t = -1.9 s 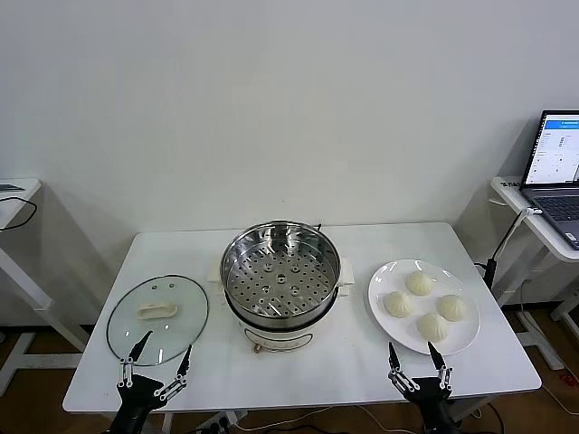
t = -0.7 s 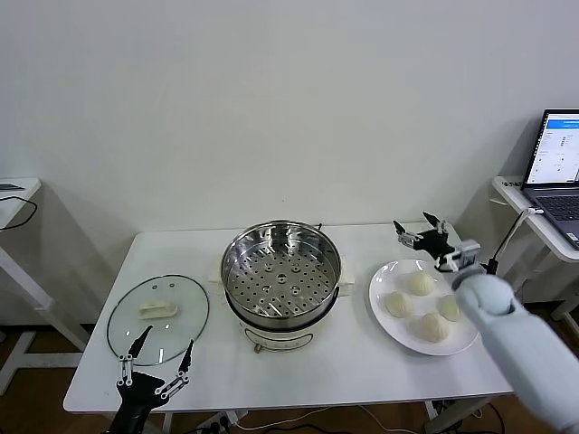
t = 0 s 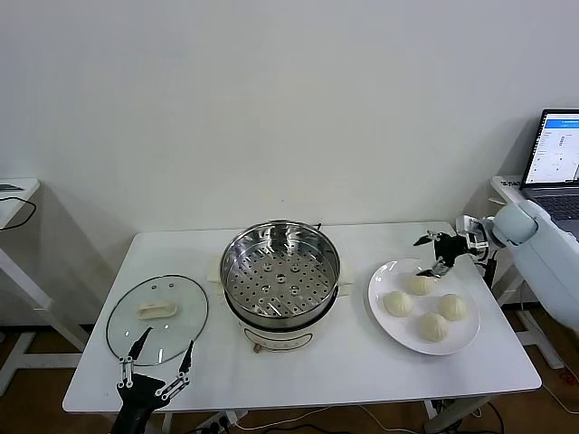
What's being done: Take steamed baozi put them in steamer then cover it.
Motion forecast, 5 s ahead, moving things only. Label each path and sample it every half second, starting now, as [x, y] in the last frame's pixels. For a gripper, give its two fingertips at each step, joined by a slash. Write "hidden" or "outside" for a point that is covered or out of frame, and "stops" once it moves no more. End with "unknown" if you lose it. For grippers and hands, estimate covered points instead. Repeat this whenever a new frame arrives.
white baozi: [419, 283] [419, 283] [419, 283] [399, 255] [378, 227] [346, 217] [296, 234] [289, 242] [282, 250] [276, 256] [276, 256]
robot's left gripper: [148, 330]/[192, 343] [146, 335]/[190, 347] [144, 336]/[187, 347] [141, 335]/[185, 346] [141, 332]/[185, 343] [141, 331]/[185, 342] [139, 331]/[184, 342] [137, 332]/[182, 343] [135, 332]/[180, 342] [134, 330]/[180, 341] [139, 331]/[184, 341]
robot's right gripper: [423, 254]/[428, 283] [427, 266]/[437, 294] [421, 271]/[431, 296] [420, 273]/[429, 294] [395, 225]/[410, 245] [319, 205]/[344, 217] [286, 236]/[313, 241] [274, 250]/[300, 253] [266, 253]/[298, 256] [298, 223]/[329, 237] [380, 240]/[399, 268]

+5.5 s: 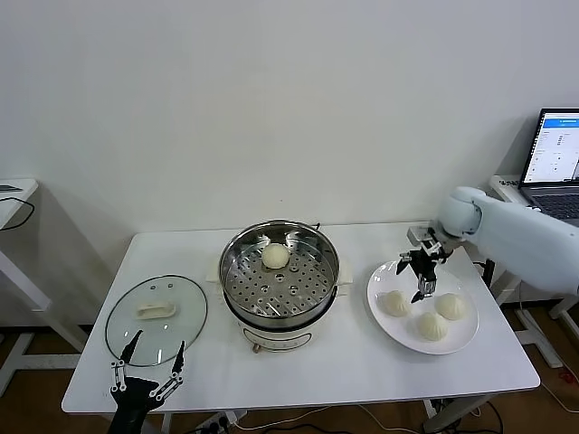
white baozi: [397, 304] [396, 304] [395, 297] [380, 262] [324, 244] [277, 262] [259, 275] [252, 282] stops
robot's left gripper: [139, 333]/[183, 344] [135, 334]/[180, 344] [132, 334]/[178, 344] [134, 331]/[179, 341] [132, 329]/[178, 339] [130, 328]/[175, 338] [127, 328]/[172, 337] [123, 328]/[169, 337] [126, 328]/[172, 337] [132, 330]/[177, 339] [128, 334]/[173, 343]
robot's right gripper: [404, 278]/[417, 306] [399, 289]/[410, 317] [398, 293]/[406, 315] [380, 249]/[391, 270] [313, 229]/[329, 250] [272, 256]/[286, 277] [256, 269]/[269, 290] [250, 265]/[266, 293] [289, 228]/[306, 258] [392, 249]/[412, 278] [422, 290]/[443, 318]

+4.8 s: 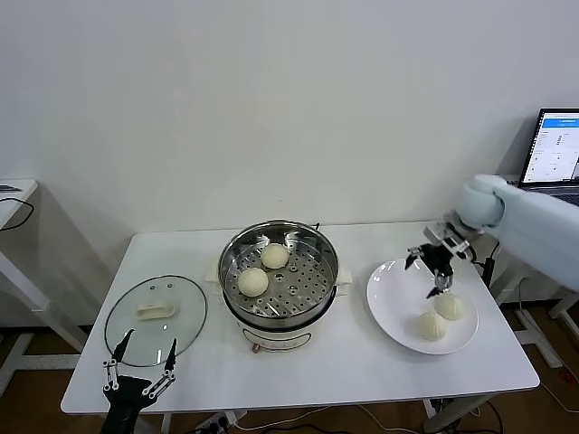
white baozi: [432, 326] [432, 326] [432, 326] [423, 310] [378, 262] [320, 256] [299, 282] [295, 296] stops
robot's left gripper: [130, 332]/[176, 341] [128, 336]/[173, 344] [127, 335]/[172, 344] [127, 335]/[172, 343] [129, 334]/[174, 343] [128, 334]/[173, 343] [126, 333]/[172, 342] [122, 334]/[168, 343] [118, 335]/[164, 343] [121, 333]/[167, 341] [126, 334]/[172, 343]
robot's right gripper: [414, 274]/[434, 302] [427, 303]/[448, 331] [428, 314]/[449, 342] [425, 310]/[441, 331] [370, 244]/[390, 262] [299, 252]/[329, 259] [288, 286]/[319, 284] [285, 301]/[315, 294] [280, 301]/[316, 292] [301, 238]/[336, 252] [406, 225]/[425, 254]

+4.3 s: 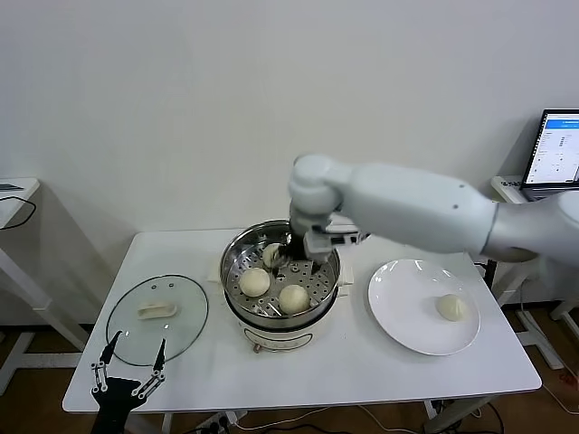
white baozi: [451, 307] [451, 307] [451, 307] [451, 307] [450, 307] [422, 291] [376, 264] [329, 238] [313, 249] [308, 264] [310, 268]
robot's left gripper: [117, 334]/[163, 342] [125, 333]/[171, 342] [124, 337]/[170, 346] [127, 340]/[172, 349] [128, 341]/[173, 350] [128, 339]/[174, 347] [129, 337]/[174, 346] [130, 333]/[175, 341] [123, 330]/[170, 338] stops
robot's right gripper: [282, 273]/[319, 273] [368, 215]/[392, 243] [436, 256]/[453, 285] [447, 286]/[461, 314] [449, 296]/[462, 323] [443, 290]/[454, 311] [391, 231]/[403, 252] [327, 221]/[341, 243] [305, 246]/[320, 266] [306, 258]/[320, 278] [305, 257]/[324, 281]

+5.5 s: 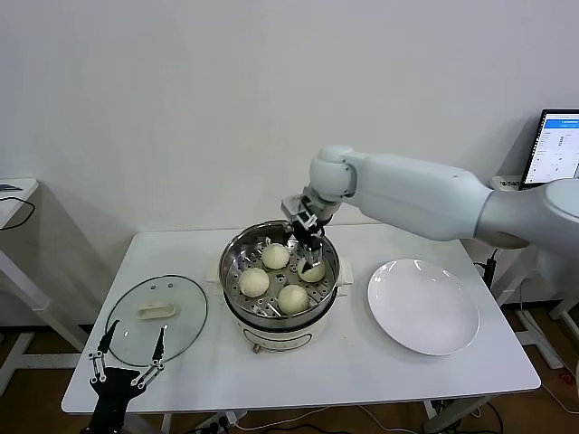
glass lid with white handle: [157, 320] [157, 320] [157, 320] [157, 320] [157, 320] [157, 320] [157, 320] [157, 320] [147, 313] [135, 305] [136, 294]
robot's left gripper: [116, 324]/[163, 332] [109, 300]/[158, 310] [120, 281]/[161, 297] [138, 302]/[157, 323] [142, 305]/[155, 324] [144, 293]/[155, 312] [146, 289]/[157, 308] [144, 285]/[155, 304] [150, 290]/[156, 301] [152, 296]/[154, 298] [111, 267]/[114, 270]
robot's right gripper: [291, 245]/[309, 273] [266, 167]/[263, 204] [365, 145]/[334, 165] [416, 207]/[381, 212] [430, 244]/[395, 244] [432, 261]/[397, 260] [435, 265]/[400, 264] [439, 267]/[403, 266] [440, 267]/[405, 265] stops

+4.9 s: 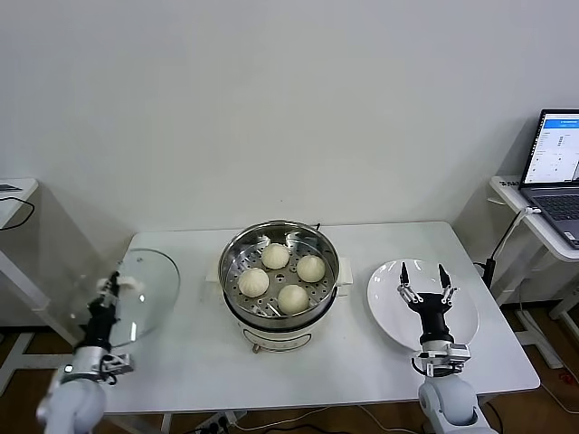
glass lid with white handle: [125, 298] [180, 277] [236, 256] [265, 253] [276, 261] [279, 265] stops
robot's left gripper: [124, 277]/[126, 279] [118, 222]/[121, 224] [215, 212]/[217, 215] [263, 226]/[264, 229] [276, 231]/[277, 235] [279, 234]/[279, 237] [280, 236]/[280, 239] [279, 237]/[280, 241] [279, 239]/[279, 243] [277, 230]/[279, 248] [272, 232]/[277, 257]
robot's right gripper: [443, 268]/[407, 266] [449, 271]/[413, 268] [464, 279]/[427, 274] [466, 283]/[429, 278] [466, 285]/[429, 280] [467, 284]/[430, 279] [466, 285]/[429, 280] [465, 285]/[429, 280] [465, 285]/[429, 280] [461, 286]/[424, 281] [458, 283]/[422, 278]

